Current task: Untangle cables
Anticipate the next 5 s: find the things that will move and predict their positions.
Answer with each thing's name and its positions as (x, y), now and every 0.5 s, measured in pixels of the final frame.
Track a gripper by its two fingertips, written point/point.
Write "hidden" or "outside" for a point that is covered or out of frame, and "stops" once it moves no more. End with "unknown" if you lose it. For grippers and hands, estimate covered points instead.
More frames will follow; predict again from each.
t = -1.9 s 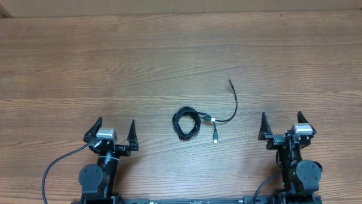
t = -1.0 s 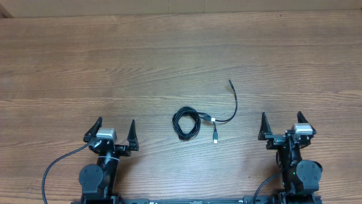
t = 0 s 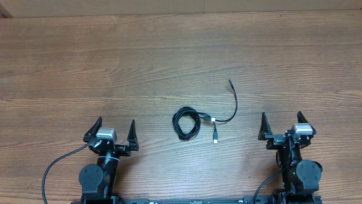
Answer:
robot's left gripper: (102, 119)/(132, 121) (102, 119)/(132, 121) (109, 115)/(139, 121) (117, 114)/(146, 125) (116, 118)/(145, 128) (114, 115)/(143, 122) (133, 107)/(157, 117) (144, 117)/(163, 117) (153, 124)/(180, 126) (162, 126)/(189, 128) (169, 130)/(188, 128)

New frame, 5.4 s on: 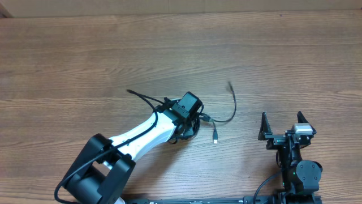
coiled black cable bundle: (195, 120) (196, 122) (196, 122) (196, 122) (195, 124) (187, 121) (184, 118) (187, 117) (187, 117) (189, 124) (190, 121)
robot's left gripper: (177, 131)/(179, 130) (176, 131)/(177, 131) (178, 130)/(181, 127) (168, 123)/(183, 121) (173, 125)/(175, 125) (164, 133)/(166, 133) (160, 136)/(180, 122) (157, 98)/(178, 106) (163, 104)/(179, 117) (173, 119)/(176, 122) (175, 120)/(175, 120)

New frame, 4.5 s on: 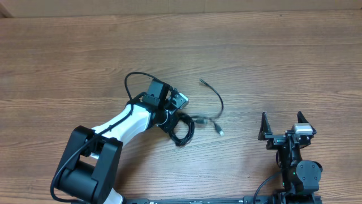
coiled black cable bundle: (189, 124) (190, 121) (191, 116) (189, 108) (190, 105) (193, 105) (193, 105) (193, 105) (193, 105) (188, 108) (183, 111)
robot's left gripper: (173, 119)/(176, 122) (175, 120)/(175, 120) (175, 119)/(175, 120) (178, 121)/(178, 121) (179, 113)/(181, 112) (158, 114)/(164, 113) (150, 116)/(154, 115) (132, 113)/(134, 112) (144, 117)/(171, 110) (173, 117)/(187, 117) (170, 126)/(170, 126)

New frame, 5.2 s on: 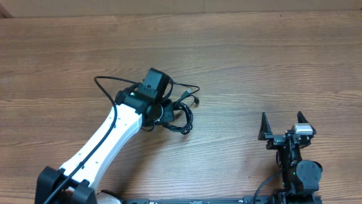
coiled black cable bundle: (182, 112) (183, 112) (188, 114) (191, 117) (191, 120) (190, 123) (185, 116) (186, 121) (181, 125) (168, 127) (157, 125)
robot's left gripper: (164, 118)/(164, 118) (165, 117)/(165, 117) (175, 124)/(175, 124) (177, 130)/(183, 126) (174, 106)/(189, 112) (189, 112)/(192, 113) (190, 104)/(190, 104) (187, 103)/(187, 103) (186, 104)/(186, 104) (150, 114)/(151, 114) (150, 110)/(150, 110)
robot's right gripper: (265, 114)/(297, 113) (265, 114)/(297, 113) (265, 114)/(297, 113) (265, 114)/(297, 113) (265, 114)/(297, 113) (265, 114)/(296, 113) (265, 114)/(296, 113) (265, 114)/(297, 113) (265, 114)/(296, 113) (265, 114)/(297, 113) (245, 123)/(250, 123)

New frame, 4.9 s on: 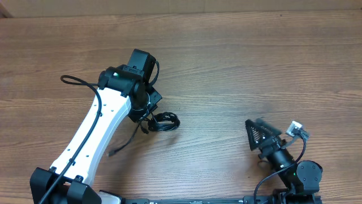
coiled black cable bundle: (157, 124) (156, 127) (158, 127) (163, 128) (169, 128) (175, 129) (176, 125) (177, 123) (180, 116) (181, 117) (182, 115)
robot's left gripper: (150, 110)/(150, 110) (149, 112)/(149, 111) (152, 112)/(152, 112) (157, 113)/(157, 113) (163, 113)/(163, 113) (169, 114)/(169, 114) (171, 115)/(171, 115) (150, 121)/(173, 109) (148, 127)/(173, 111) (150, 130)/(169, 107) (174, 121)/(187, 96)
robot's right gripper: (247, 121)/(255, 121) (245, 125)/(252, 134) (235, 122)/(239, 133) (235, 117)/(236, 138) (211, 130)/(214, 148) (193, 125)/(194, 134) (191, 127)/(191, 128) (190, 125)/(190, 126) (193, 120)/(193, 120) (193, 121)/(193, 121) (199, 118)/(199, 118)

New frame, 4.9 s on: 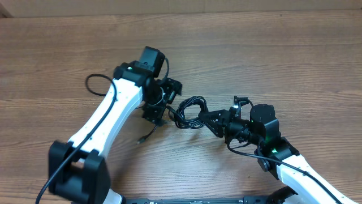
coiled black cable bundle: (183, 114) (179, 117) (175, 119) (170, 121) (173, 127) (173, 127) (173, 127) (173, 127) (175, 127) (179, 128) (181, 135)
robot's left gripper: (164, 122)/(177, 96) (174, 119)/(177, 116) (167, 115)/(167, 115) (167, 105)/(167, 104) (153, 108)/(177, 99) (128, 96)/(153, 82) (124, 115)/(151, 102) (144, 125)/(166, 113) (163, 117)/(164, 117) (168, 125)/(168, 125) (168, 135)/(168, 135)
robot's right gripper: (200, 117)/(200, 117) (199, 119)/(199, 119) (199, 120)/(199, 120) (211, 126)/(212, 127) (215, 132)/(224, 142) (217, 134)/(229, 147) (221, 136)/(236, 150) (225, 136)/(240, 151) (226, 139)/(241, 154) (211, 140)/(226, 156) (206, 140)/(221, 157)

